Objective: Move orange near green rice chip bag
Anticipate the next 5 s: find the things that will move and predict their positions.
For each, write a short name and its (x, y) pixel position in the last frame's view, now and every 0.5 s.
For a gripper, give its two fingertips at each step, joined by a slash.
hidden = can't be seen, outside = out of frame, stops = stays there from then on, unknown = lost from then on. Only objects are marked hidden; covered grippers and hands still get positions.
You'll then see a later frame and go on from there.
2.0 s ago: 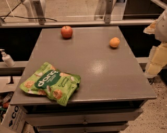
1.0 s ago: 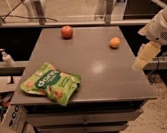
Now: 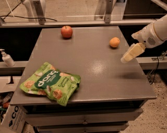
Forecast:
orange: (115, 42) (115, 42) (115, 42) (115, 42) (115, 42) (115, 42) (115, 42) (116, 41) (114, 41) (111, 42) (106, 46)
robot gripper: (132, 36)/(123, 61) (130, 36)/(121, 60) (128, 35)/(119, 58) (126, 34)/(116, 54) (124, 33)/(112, 51) (119, 37)/(111, 50) (115, 39)/(111, 46) (116, 39)/(112, 46) (114, 38)/(110, 47) (111, 39)/(107, 48) (106, 42)/(103, 53)

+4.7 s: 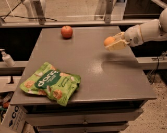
orange: (110, 42) (105, 48) (99, 55) (94, 60) (88, 66) (89, 67) (90, 68) (89, 72) (89, 75) stops
robot gripper: (110, 39)/(106, 48) (104, 44)/(101, 55) (99, 50)/(96, 62) (92, 55)/(91, 68) (86, 61)/(87, 75) (87, 61)/(88, 76) (87, 62)/(89, 76) (86, 66)/(89, 80) (86, 69)/(89, 83) stops

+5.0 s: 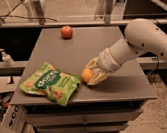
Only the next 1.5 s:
robot gripper: (85, 70)/(88, 84) (89, 63)/(95, 84) (94, 57)/(101, 85) (97, 52)/(106, 85)

